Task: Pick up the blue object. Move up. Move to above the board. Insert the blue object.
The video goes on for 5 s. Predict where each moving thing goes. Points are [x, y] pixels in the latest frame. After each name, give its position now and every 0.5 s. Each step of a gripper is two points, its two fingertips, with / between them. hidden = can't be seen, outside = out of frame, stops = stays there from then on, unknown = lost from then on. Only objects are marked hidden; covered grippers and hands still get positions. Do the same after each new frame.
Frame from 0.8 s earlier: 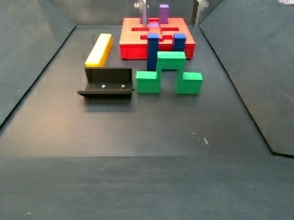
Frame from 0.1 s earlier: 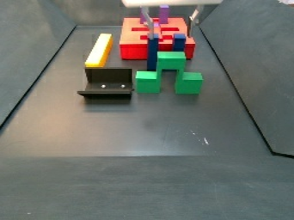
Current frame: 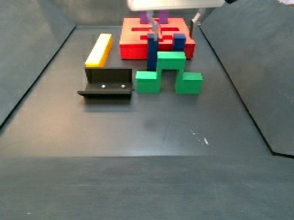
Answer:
blue U-shaped block: [166, 53] [166, 53] [167, 53] [170, 53] [170, 53] [172, 53] [171, 51] [172, 31] [177, 1] hidden hidden
gripper: [155, 38]/[188, 37] [167, 34]/[199, 33] [168, 37]/[198, 36] [175, 42]/[188, 42] [175, 42]/[188, 41] [177, 42]/[190, 42] [176, 40]/[190, 40] [178, 22]/[192, 22] outside outside outside

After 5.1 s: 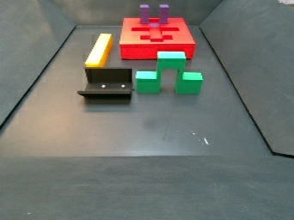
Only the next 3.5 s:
blue U-shaped block: hidden [157, 0] [162, 1] [160, 10] [157, 18] [156, 22] [156, 26] [156, 28]
gripper: outside outside outside outside [160, 7]/[173, 7] [163, 10]/[175, 10] [162, 9]/[174, 9] [160, 22]/[171, 22]

